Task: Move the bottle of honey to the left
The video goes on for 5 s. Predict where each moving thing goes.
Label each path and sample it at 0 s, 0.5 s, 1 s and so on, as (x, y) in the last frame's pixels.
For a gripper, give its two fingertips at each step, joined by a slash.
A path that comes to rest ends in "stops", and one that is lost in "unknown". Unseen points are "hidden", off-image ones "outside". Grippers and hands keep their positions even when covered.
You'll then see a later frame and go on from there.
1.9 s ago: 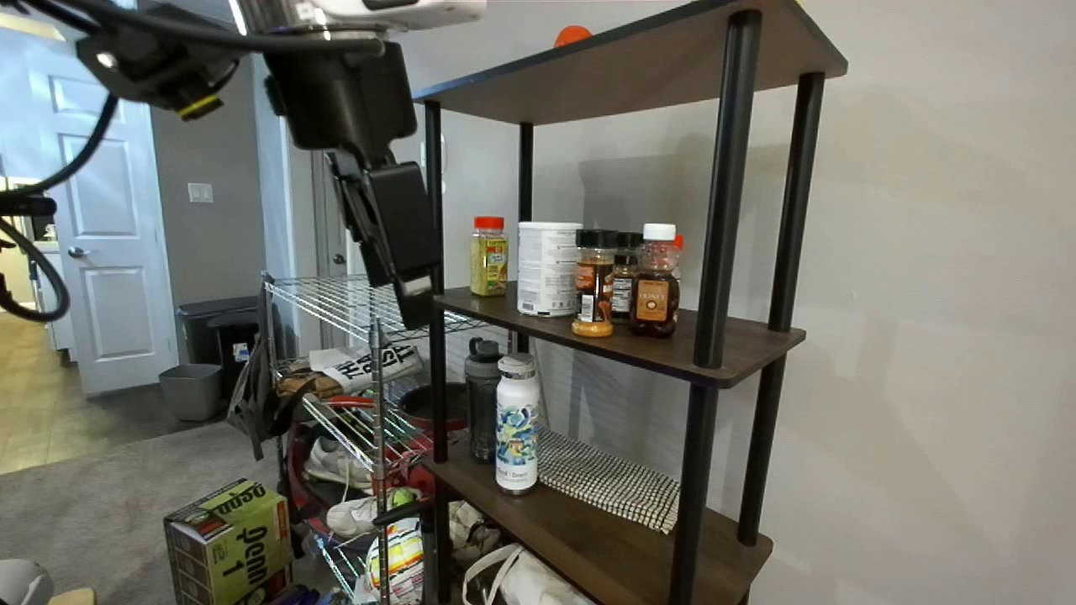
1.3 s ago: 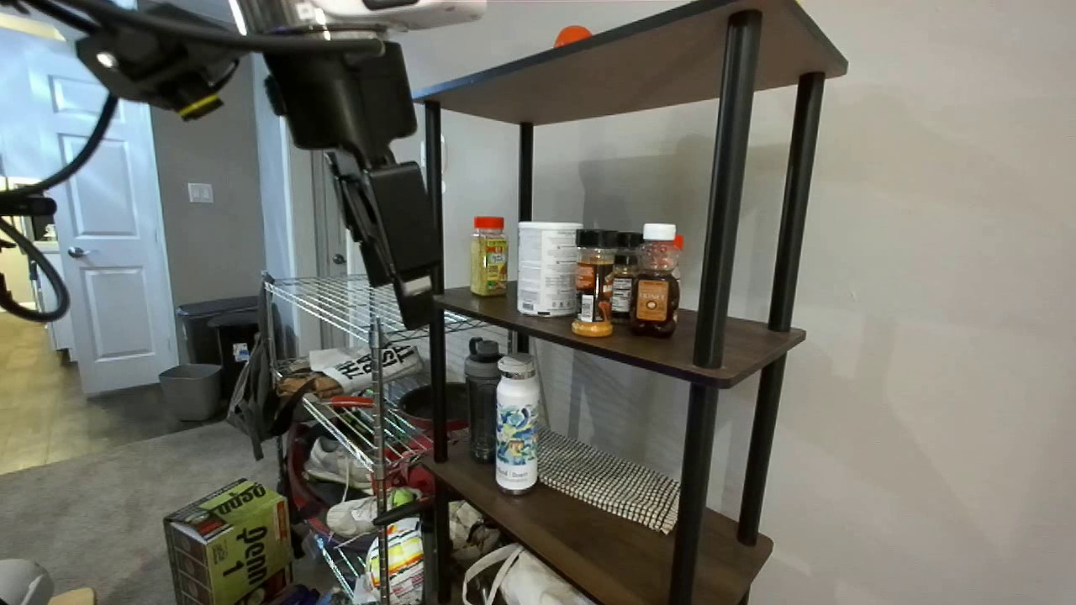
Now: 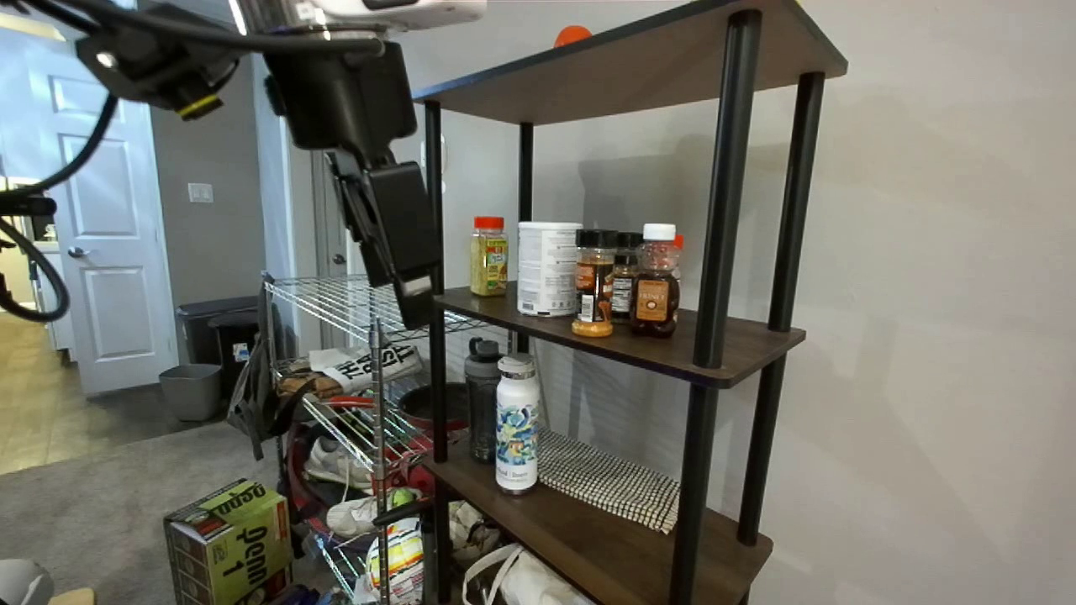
gripper: (420, 324)/(388, 287) (420, 324)/(388, 287) (420, 324)/(388, 287) (420, 324)/(388, 287) (420, 324)/(388, 287) (420, 324)/(389, 287) (520, 316)/(479, 283) (588, 292)/(543, 269) (627, 269)/(574, 251) (659, 270)/(600, 253) (666, 257)/(609, 242)

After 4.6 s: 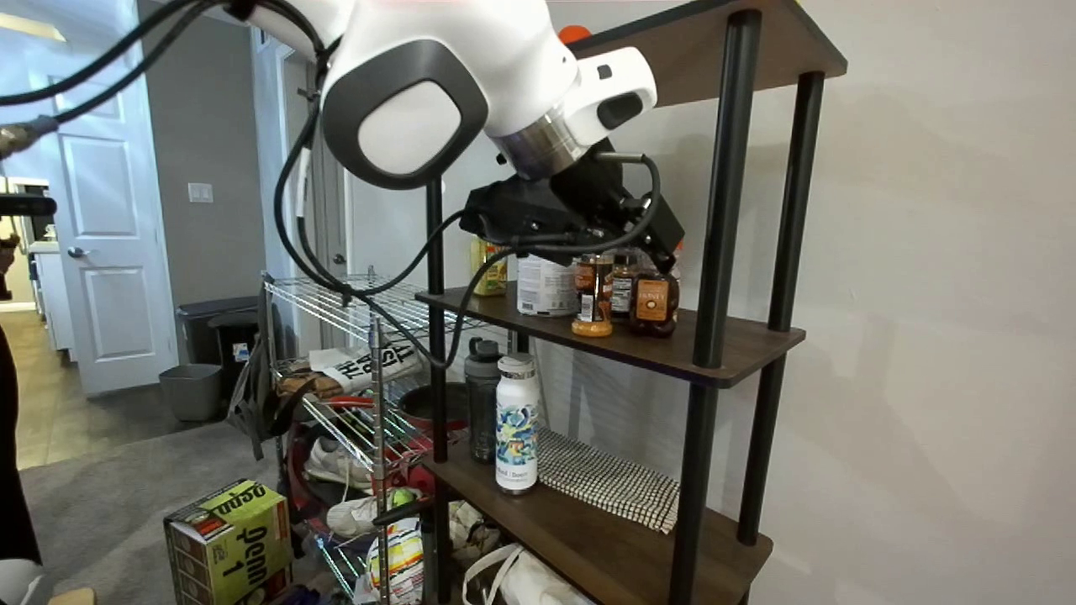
gripper: (664, 268)/(605, 251) (665, 255)/(609, 241) (676, 254)/(623, 238) (685, 246)/(632, 229) (675, 251)/(625, 233) (682, 251)/(635, 235) (689, 254)/(662, 245) (708, 250)/(685, 243) (708, 250)/(684, 244) (692, 253)/(665, 247) (682, 255)/(651, 251)

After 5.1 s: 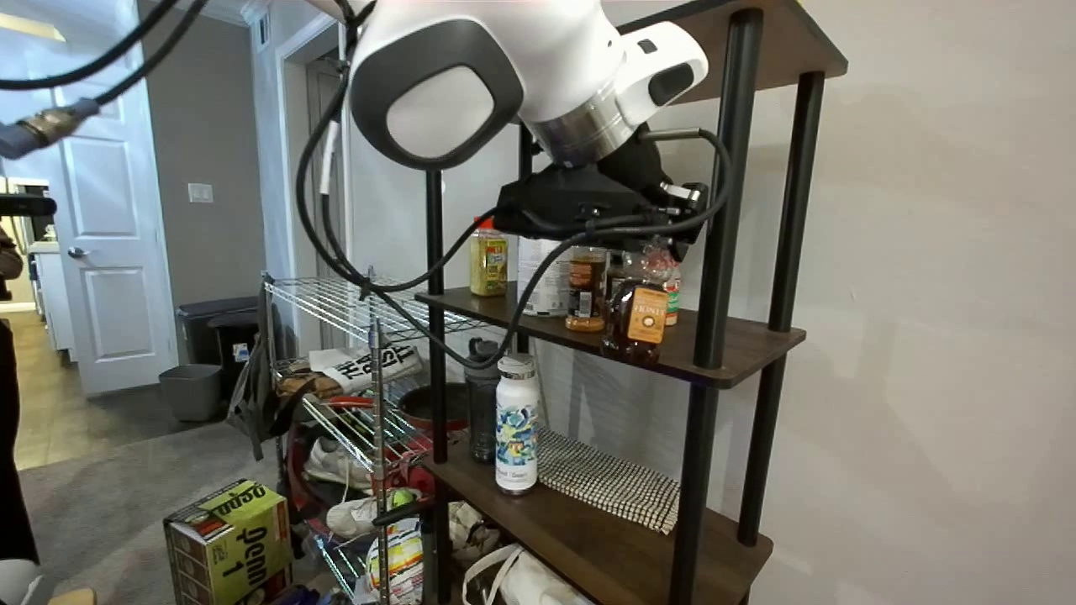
honey bear bottle with white cap: (644, 299) (577, 317) (488, 324) (440, 311) (430, 287) (428, 266) (440, 234) (463, 207) (485, 216) (491, 242) (480, 261)
gripper: (679, 255)/(647, 251) (617, 279)/(585, 273) (527, 294)/(498, 287) (476, 284)/(448, 279) (455, 258)/(429, 256) (454, 246)/(432, 242) (467, 202)/(448, 196) (485, 169)/(467, 163) (511, 179)/(491, 176) (511, 203)/(491, 201) (492, 229)/(472, 227)

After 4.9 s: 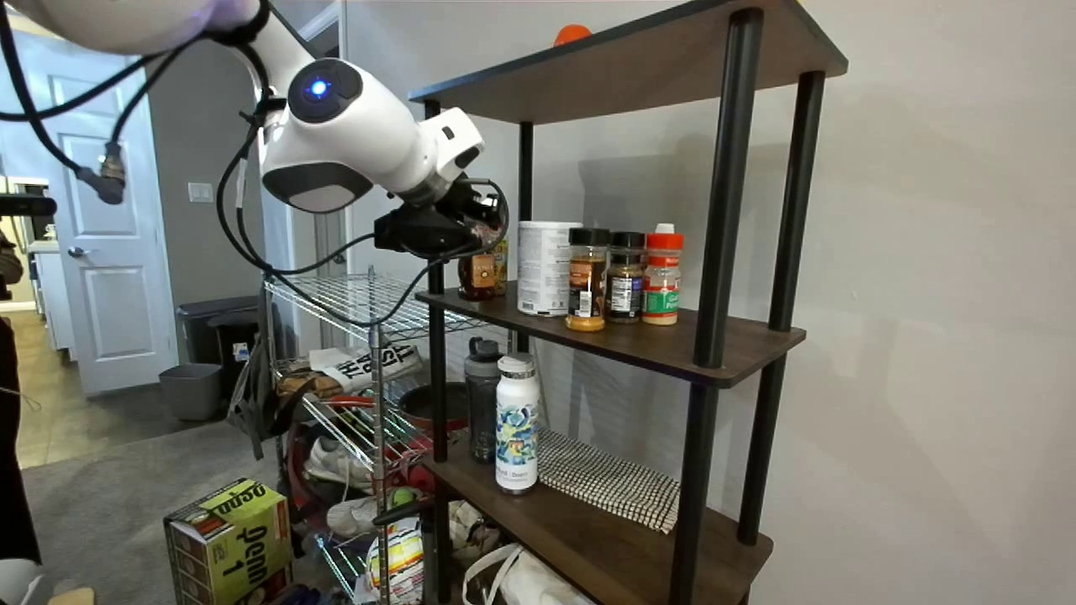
gripper: (495, 224)/(475, 222) (498, 230)/(478, 229) (508, 231)/(488, 231) (503, 231)/(482, 230) (516, 225)/(476, 224) (528, 225)/(481, 223) stops

